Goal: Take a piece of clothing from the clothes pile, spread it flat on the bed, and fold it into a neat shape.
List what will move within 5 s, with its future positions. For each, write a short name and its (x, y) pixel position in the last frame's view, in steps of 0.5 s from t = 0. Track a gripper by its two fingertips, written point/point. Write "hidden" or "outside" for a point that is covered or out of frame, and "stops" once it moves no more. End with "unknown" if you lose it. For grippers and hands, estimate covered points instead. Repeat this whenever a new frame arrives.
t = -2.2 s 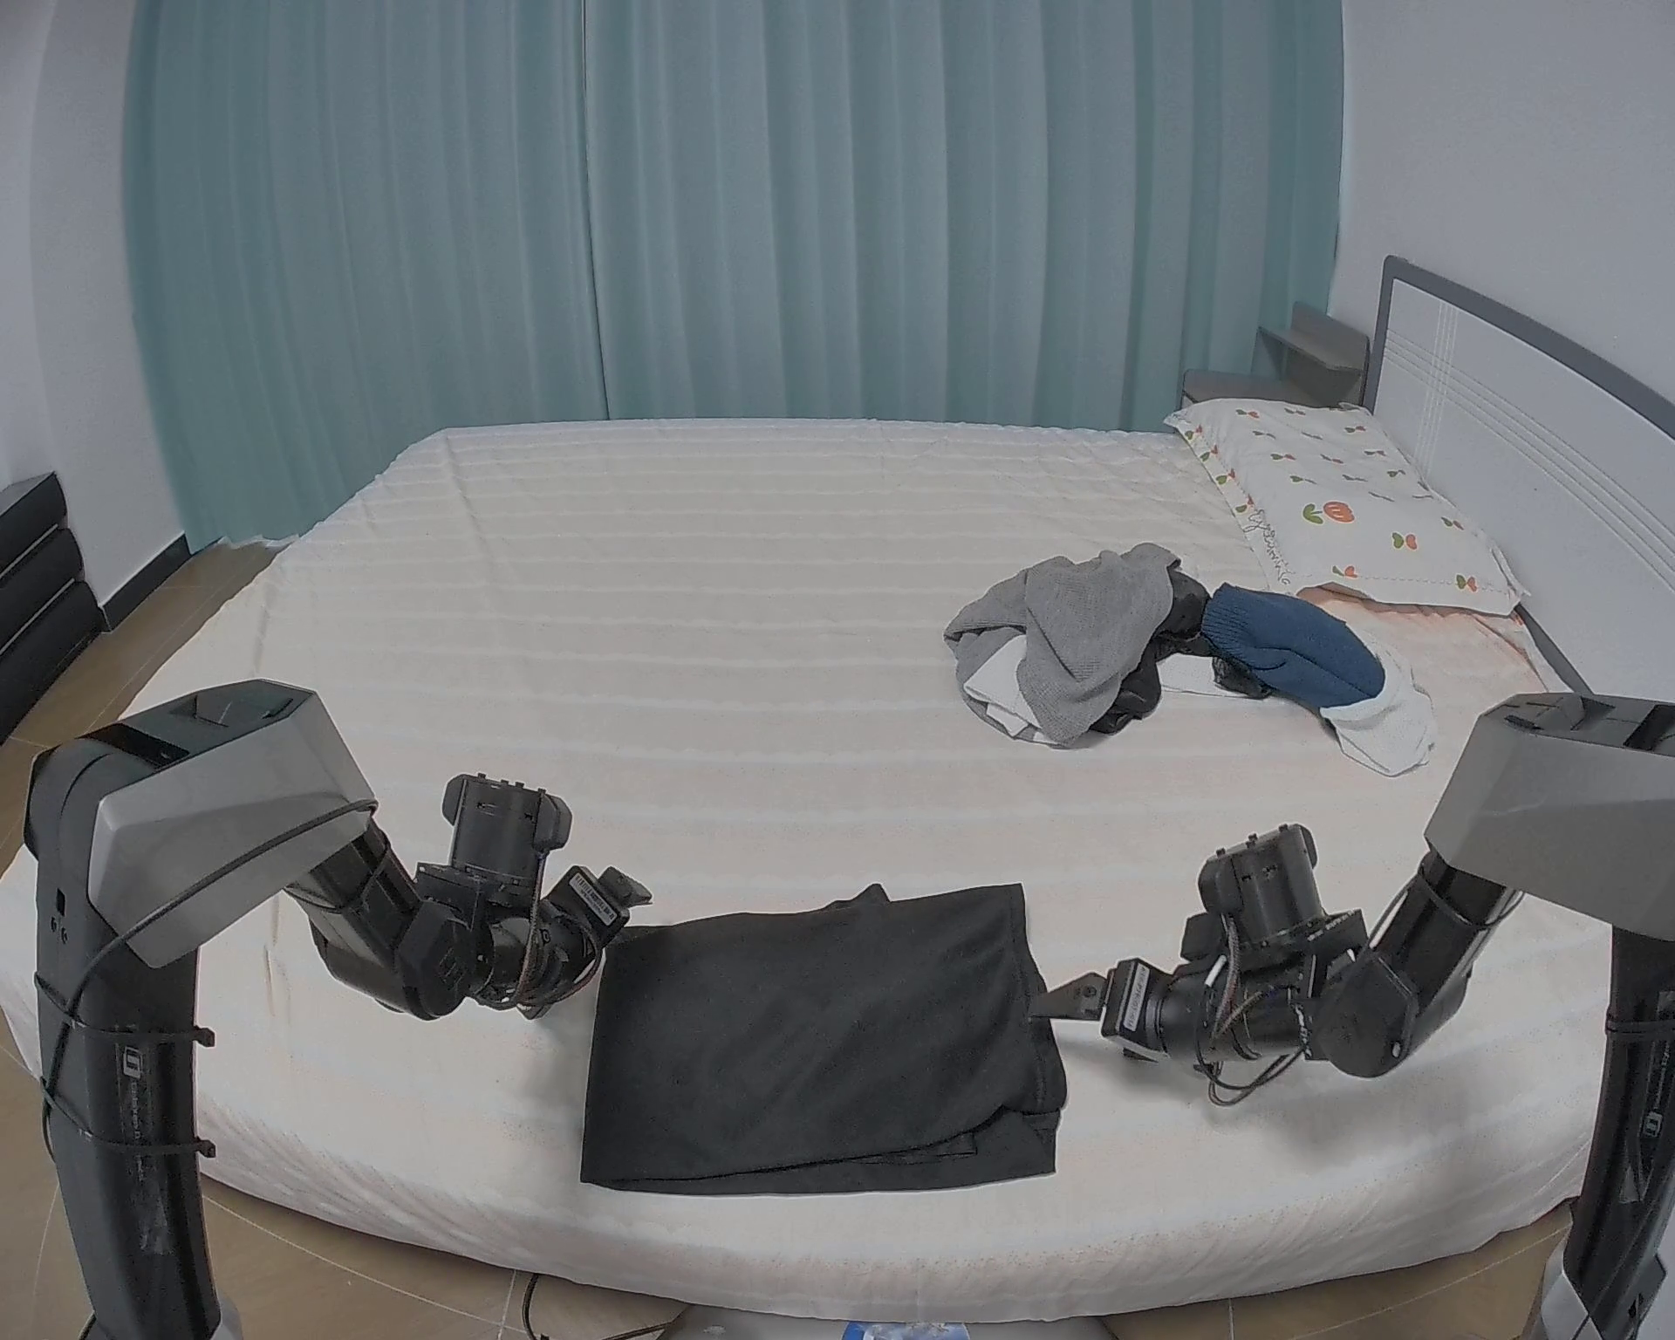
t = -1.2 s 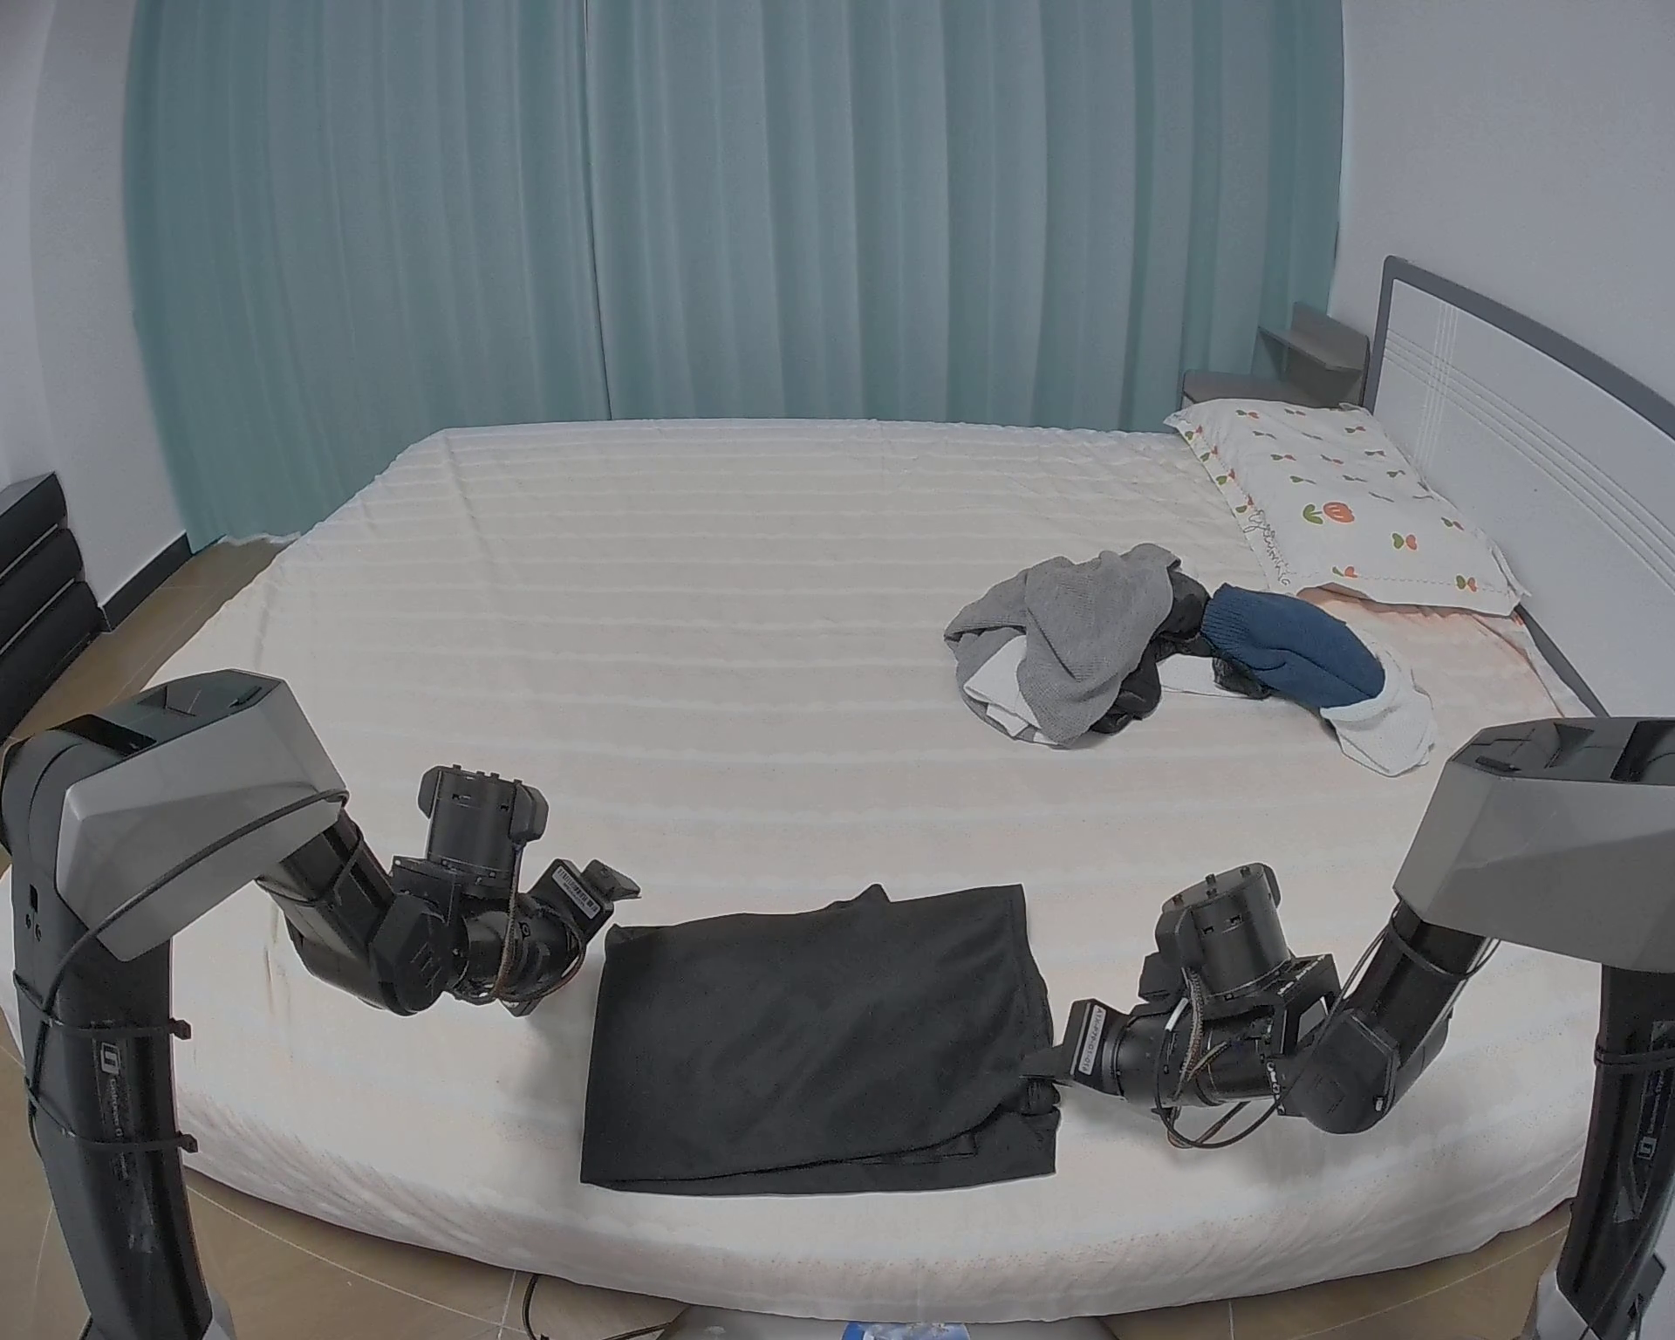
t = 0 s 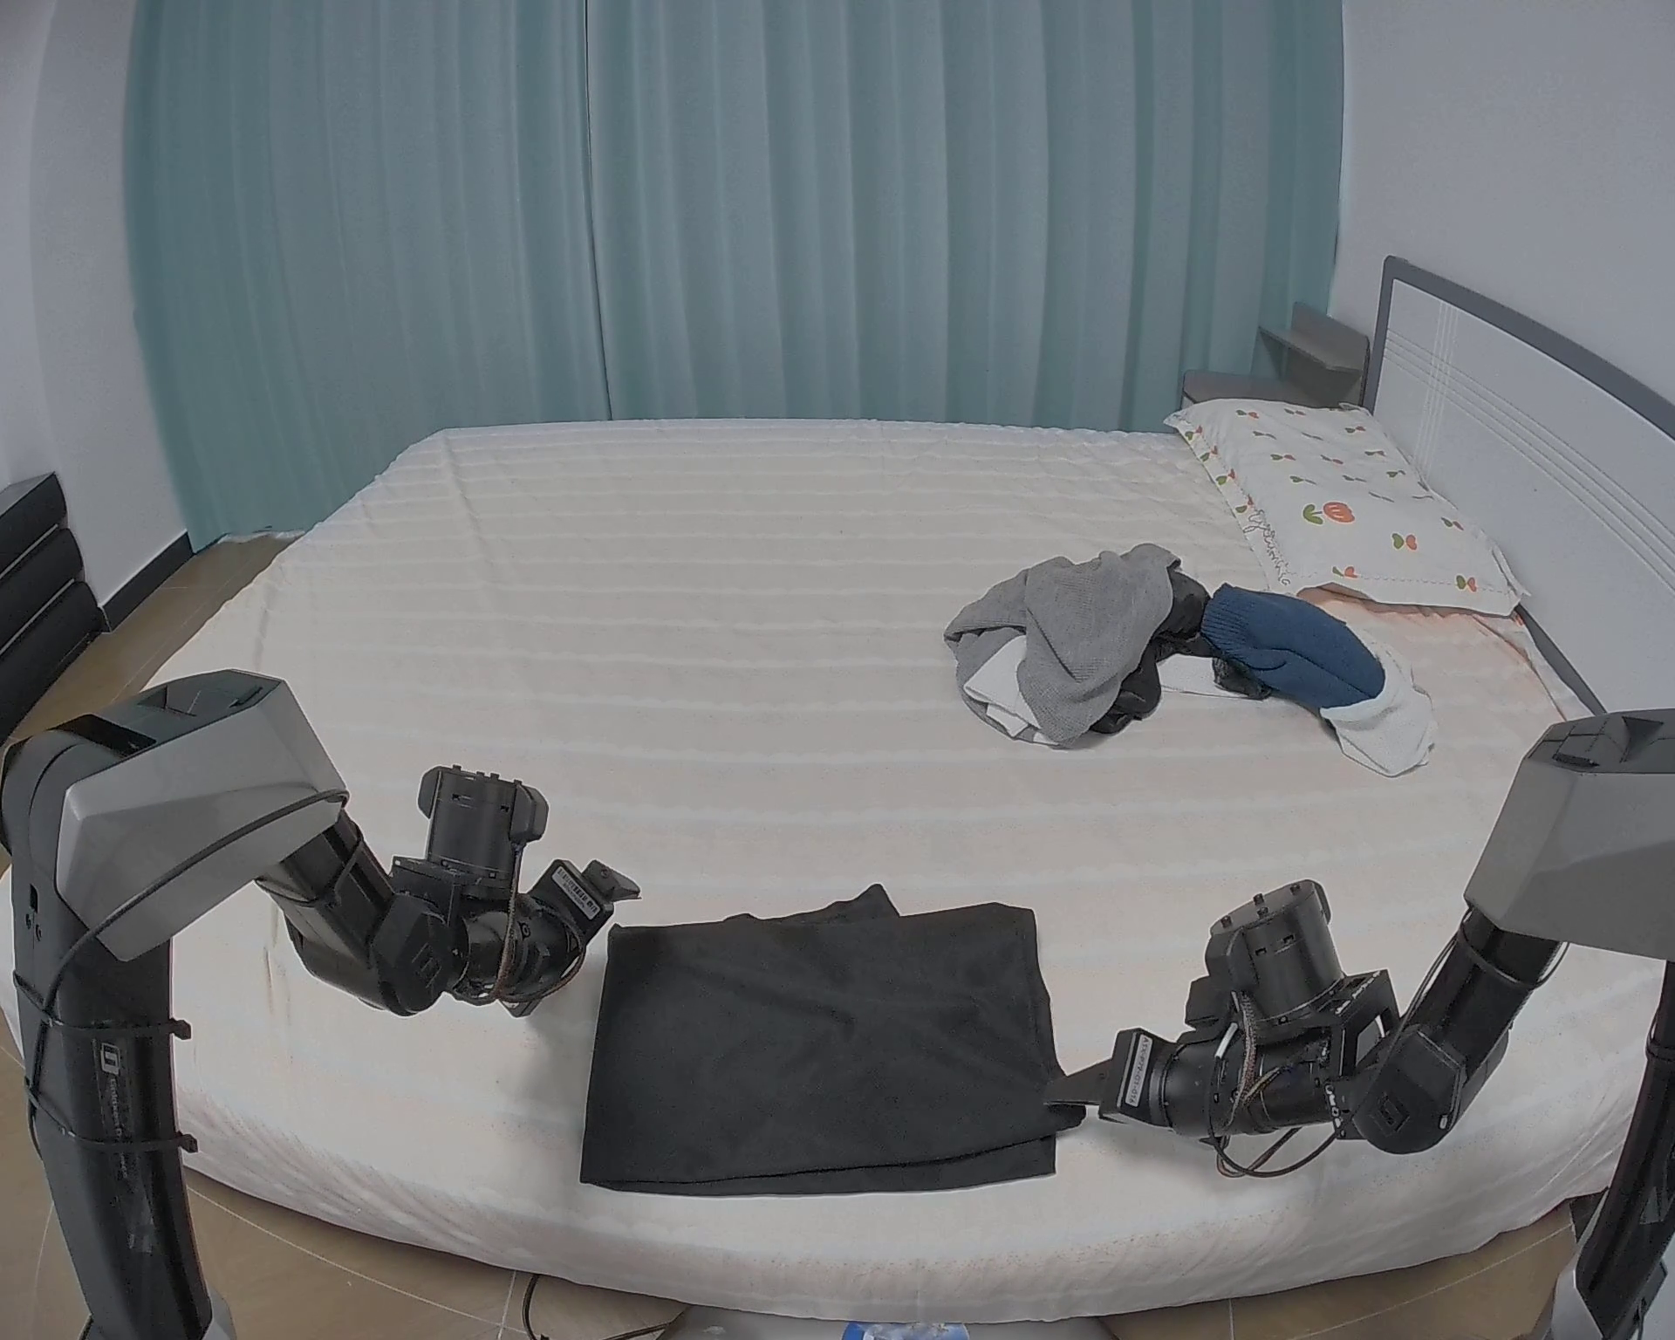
robot's left gripper: (561, 978)/(633, 893) (561, 978)/(632, 894) (561, 977)/(632, 894) (561, 978)/(632, 894) (561, 978)/(632, 894) (570, 991)/(642, 907) (573, 1037)/(658, 975) (581, 1048)/(672, 1006) (606, 1046)/(698, 1007) (645, 1028)/(651, 1025) (642, 1017)/(648, 1014)
robot's right gripper: (1044, 1069)/(1111, 1096) (998, 906)/(1087, 961) (993, 879)/(1060, 923) (1043, 880)/(1047, 883) (1039, 878)/(1056, 890) (1059, 895)/(1140, 956) (1120, 914)/(1182, 992) (1112, 942)/(1169, 1024) stops

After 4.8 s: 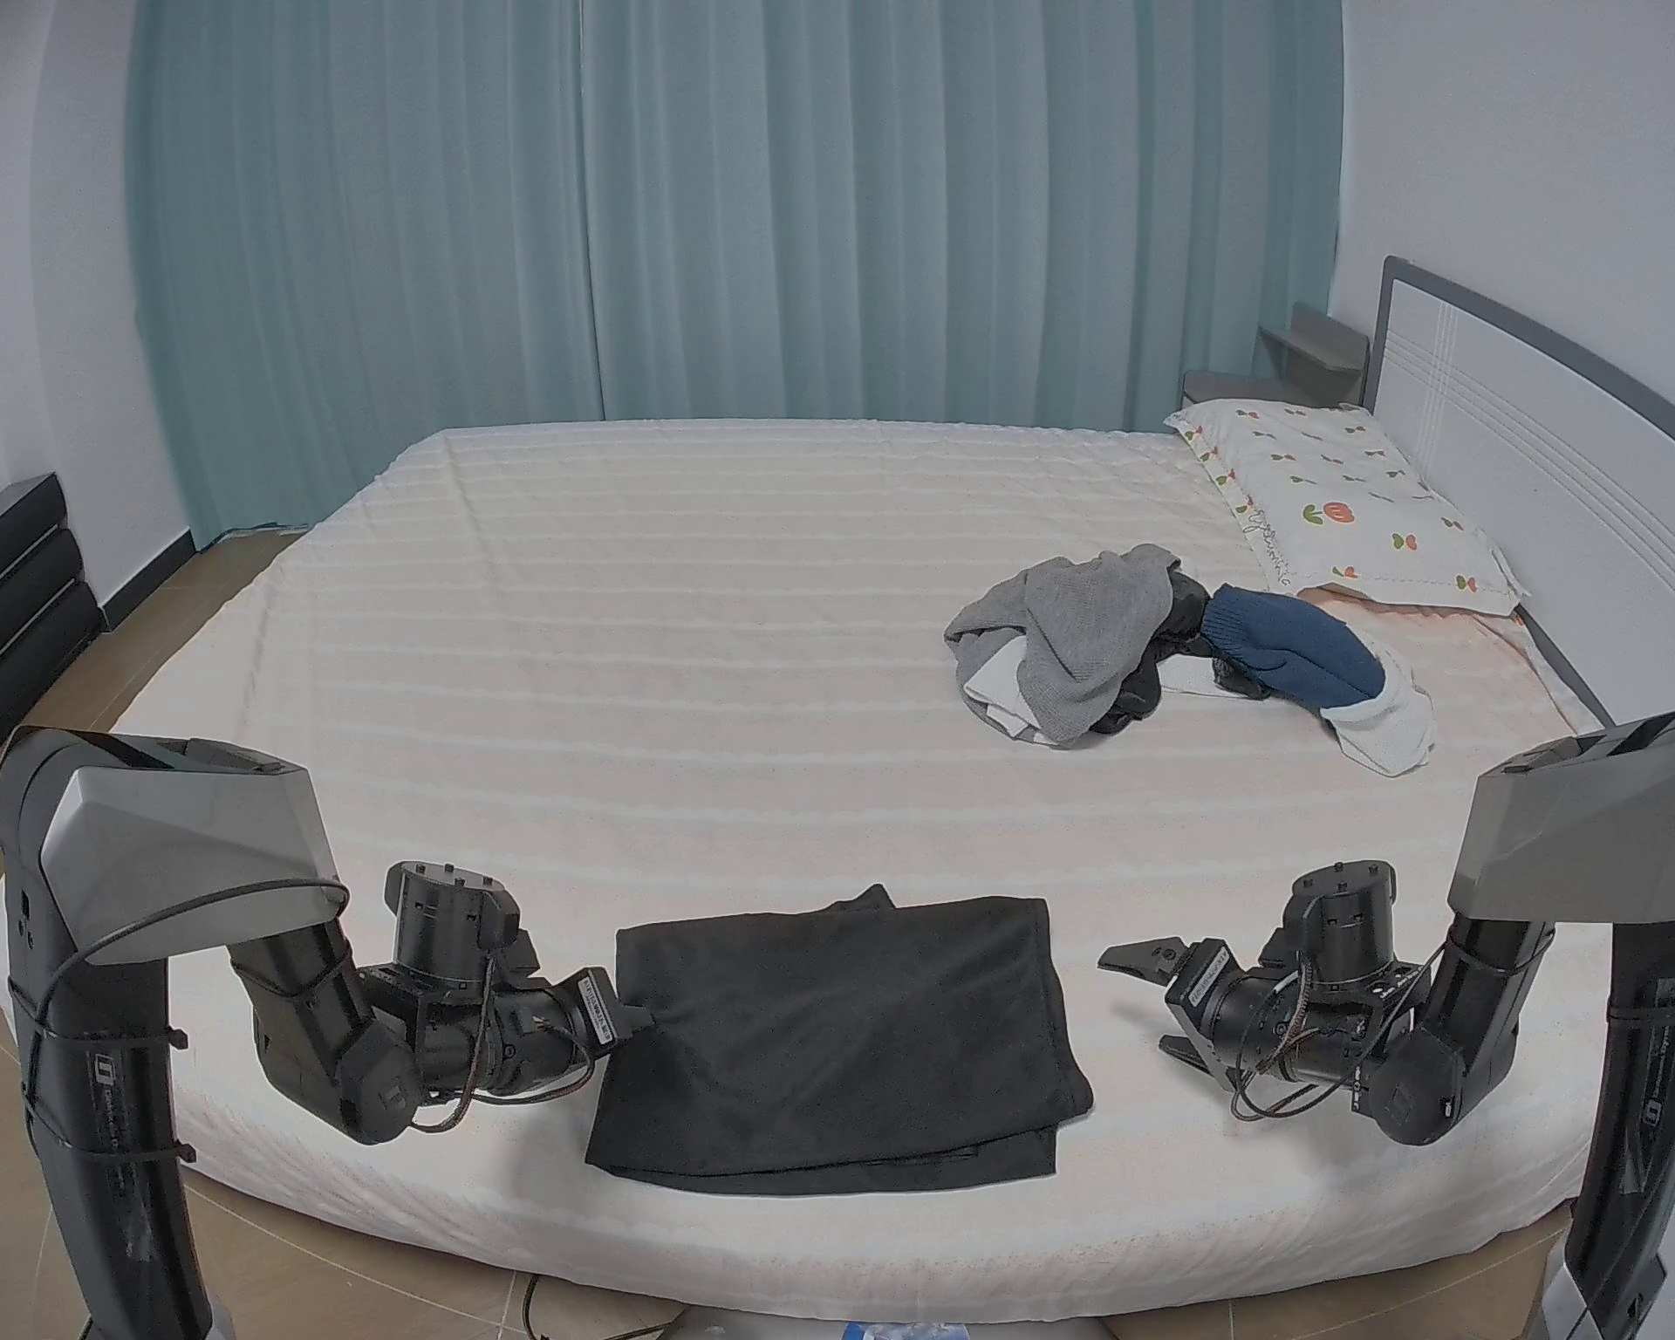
black shorts: (835, 1044) (835, 1044) (851, 1044) (851, 1049) (853, 1055) (856, 1057) (858, 1063) stops
robot's left gripper: (642, 1020)/(648, 1017) (634, 1009)/(640, 1006) (628, 1007)/(634, 1003) (626, 1008)/(632, 1004) (627, 1010)/(633, 1007) (630, 1014)/(636, 1011) (637, 1022)/(643, 1018) (635, 1027)/(649, 1018) (597, 1045)/(685, 992) (575, 1022)/(662, 962) (524, 1066)/(607, 995)
robot's right gripper: (1110, 946)/(1165, 1027) (1112, 941)/(1167, 1023) (1114, 942)/(1168, 1023) (1111, 951)/(1166, 1031) (1110, 954)/(1165, 1034) (1109, 955)/(1164, 1034) (1105, 955)/(1160, 1034) (1104, 954)/(1160, 1033) (1102, 958)/(1158, 1037) (1055, 1005)/(1125, 1072) (1055, 1080)/(1136, 1129)

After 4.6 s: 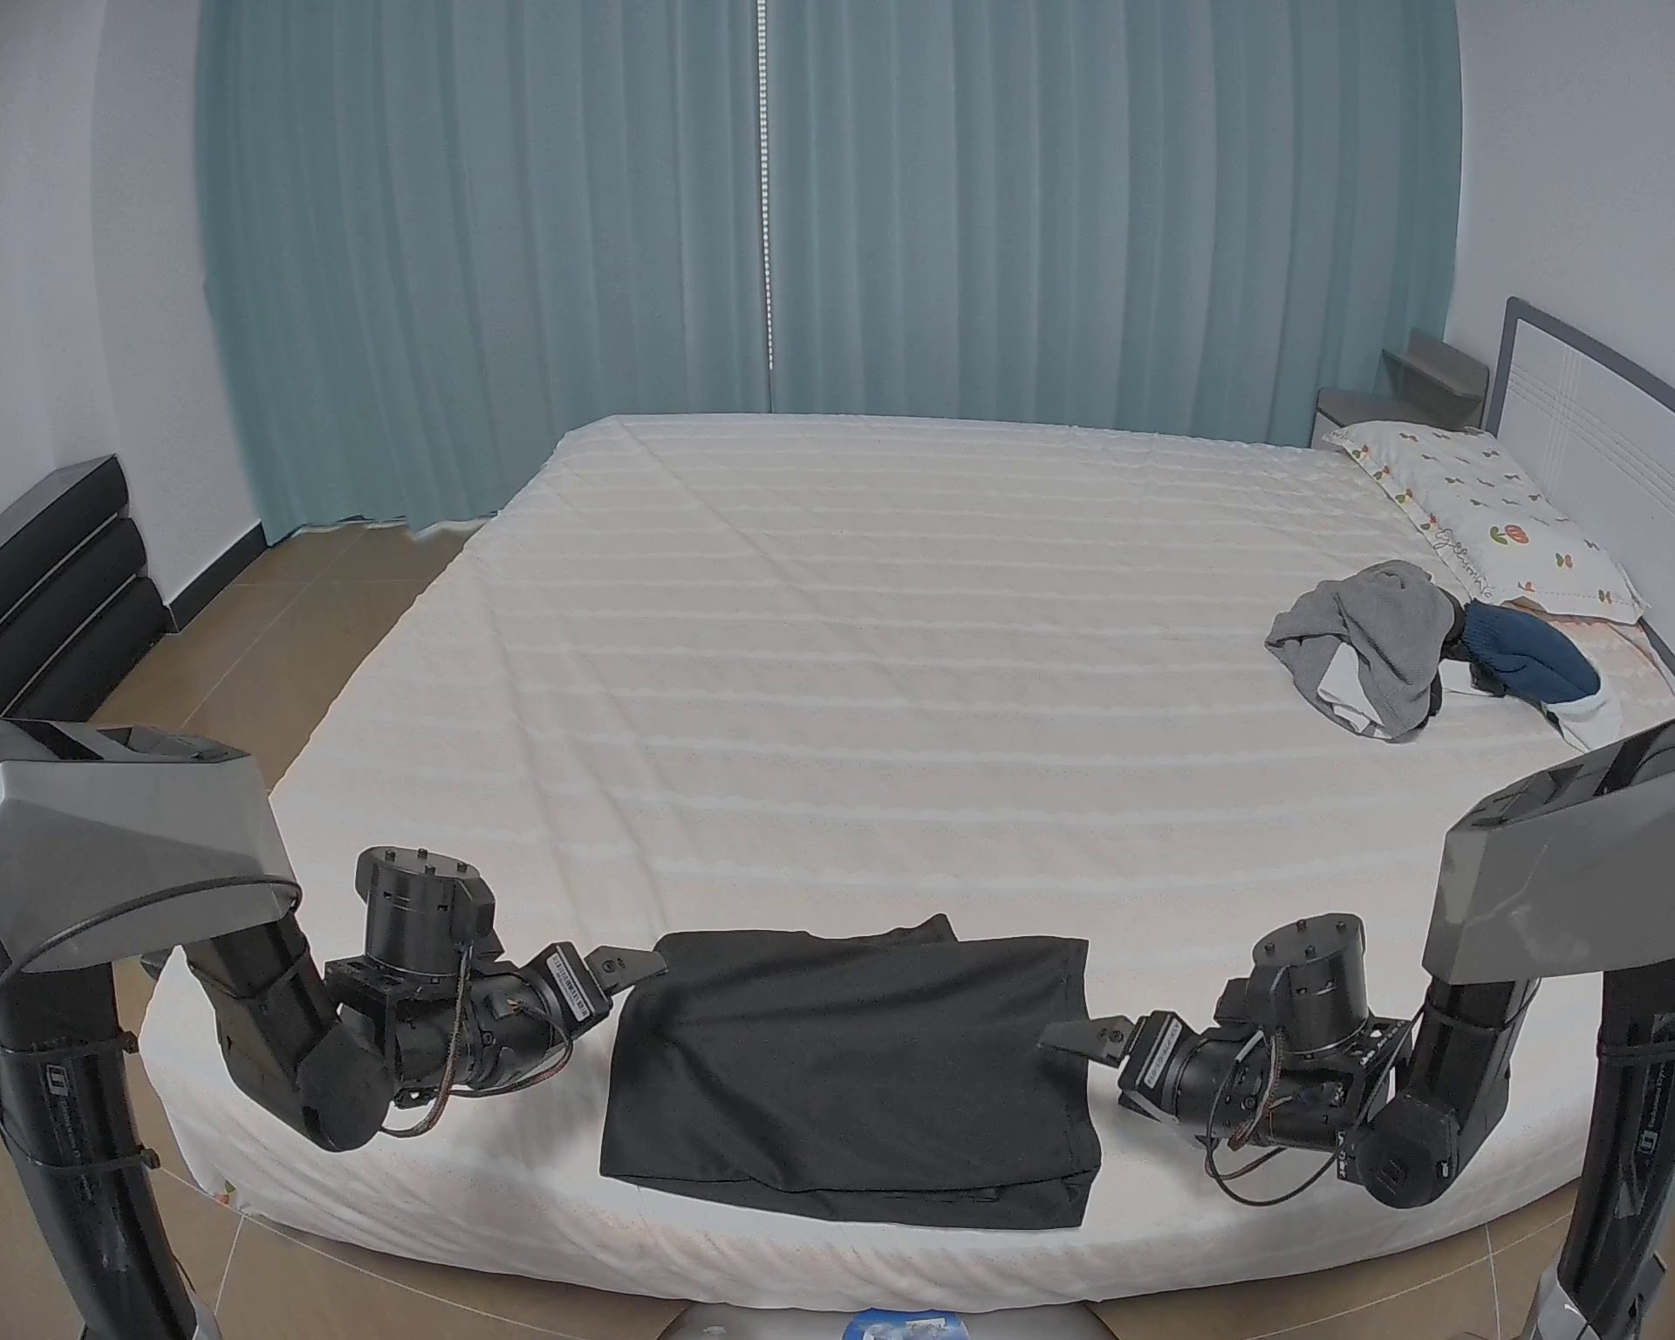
robot's left gripper: (567, 1032)/(652, 967) (511, 1079)/(591, 1004) (434, 1103)/(501, 1019) (325, 1071)/(390, 989) (178, 1032)/(250, 975) (25, 1014)/(100, 1001) outside/(21, 1049) outside/(43, 1061) (61, 1096)/(174, 1159) (83, 1119)/(198, 1180) (81, 1116)/(197, 1179)
robot's right gripper: (1052, 1032)/(1128, 1090) (1046, 1086)/(1129, 1133) (1052, 1098)/(1138, 1142) (1182, 1048)/(1270, 1089) (1363, 994)/(1450, 1011) (1535, 1038)/(1614, 1029) (1625, 1084)/outside (1638, 1075)/outside (1593, 1106)/(1673, 1058) (1577, 1122)/(1664, 1067) (1568, 1132)/(1658, 1066)

